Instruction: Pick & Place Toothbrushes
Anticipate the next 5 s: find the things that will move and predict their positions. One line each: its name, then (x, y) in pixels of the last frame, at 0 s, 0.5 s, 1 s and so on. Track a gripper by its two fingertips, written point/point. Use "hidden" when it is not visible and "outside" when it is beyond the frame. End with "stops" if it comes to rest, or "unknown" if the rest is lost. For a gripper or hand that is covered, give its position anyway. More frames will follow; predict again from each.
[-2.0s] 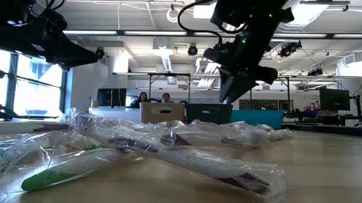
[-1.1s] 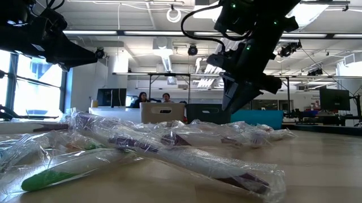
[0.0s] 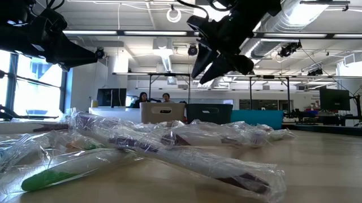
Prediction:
wrapped purple toothbrush: (233, 129) (233, 129) (233, 129) (233, 129) (233, 129) (233, 129) (233, 128) (227, 119) (211, 95) (208, 61) (208, 64)
robot's right gripper: (193, 76)/(200, 82) (195, 91)/(202, 95) (221, 105)/(230, 107) (222, 106)/(230, 108) (228, 119)/(237, 120) (225, 129)/(234, 130) (228, 137)/(233, 137) (228, 134)/(229, 134) (207, 99)/(209, 99) (206, 67)/(207, 67) (206, 69)/(207, 69)

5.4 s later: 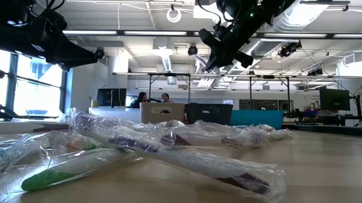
wrapped purple toothbrush: (208, 67) (210, 67) (213, 69) (212, 75) (208, 87) (208, 93) (207, 102) (208, 110) hidden hidden hidden
robot's right gripper: (207, 70)/(208, 71) (208, 71)/(209, 71) (213, 73)/(214, 74) (213, 73)/(213, 74) (209, 94)/(210, 94) (211, 98)/(212, 98) (211, 112)/(212, 112) (213, 114)/(213, 114) (208, 111)/(213, 112) (205, 81)/(209, 83) (199, 57)/(201, 61)

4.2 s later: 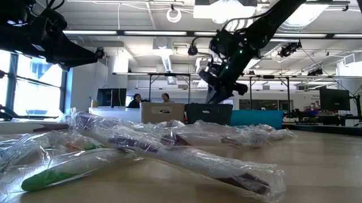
robot's right gripper: (207, 102)/(212, 104) (203, 69)/(206, 72) (196, 53)/(198, 57) (192, 40)/(193, 46) (192, 44)/(195, 48) (200, 60)/(202, 62) (207, 67)/(210, 68) (208, 67)/(210, 68) (208, 68)/(210, 70) (208, 68)/(210, 70) (212, 41)/(214, 44)

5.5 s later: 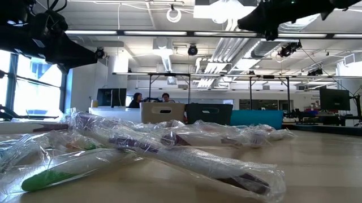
robot's left gripper: (97, 62)/(96, 57) (97, 62)/(96, 56) (99, 54)/(98, 47) (112, 60)/(112, 54) (141, 65)/(141, 63) (164, 67)/(162, 68) (175, 79)/(170, 82) (174, 104)/(168, 108) (190, 80)/(185, 83) (187, 96)/(180, 99) (186, 109)/(179, 112)
robot's right gripper: (238, 22)/(239, 26) (260, 20)/(260, 23) (266, 31)/(266, 34) (266, 38)/(265, 41) (266, 38)/(265, 41) (264, 43)/(264, 46) (262, 47)/(262, 50) (262, 49)/(262, 52) (263, 51)/(262, 54) stops

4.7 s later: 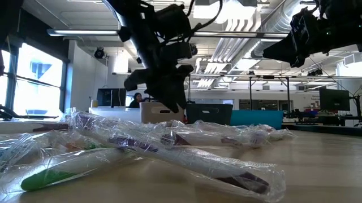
wrapped green toothbrush: (195, 129) (195, 129) (195, 129) (195, 129) (195, 129) (194, 128) (192, 119) (192, 106) (196, 94) (191, 83) (168, 72)
robot's left gripper: (185, 107)/(178, 110) (184, 111)/(177, 115) (183, 121)/(173, 126) (184, 125)/(173, 130) (182, 125)/(172, 131) (179, 127)/(175, 129) (172, 127)/(169, 128) (179, 103)/(178, 103) (179, 98)/(180, 99) (182, 81)/(183, 81) (157, 75)/(158, 75)

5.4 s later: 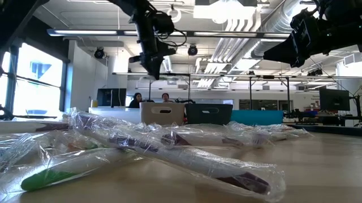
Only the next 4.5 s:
wrapped green toothbrush: (159, 78) (164, 87) (161, 100) (165, 100) (165, 101) (164, 107) (163, 113) hidden hidden hidden
robot's left gripper: (155, 79)/(156, 79) (158, 87)/(160, 87) (155, 101)/(156, 101) (162, 100)/(164, 100) (161, 99)/(163, 99) (161, 107)/(162, 107) (160, 106)/(165, 107) (162, 101)/(168, 101) (169, 86)/(172, 87) (174, 84)/(178, 85)

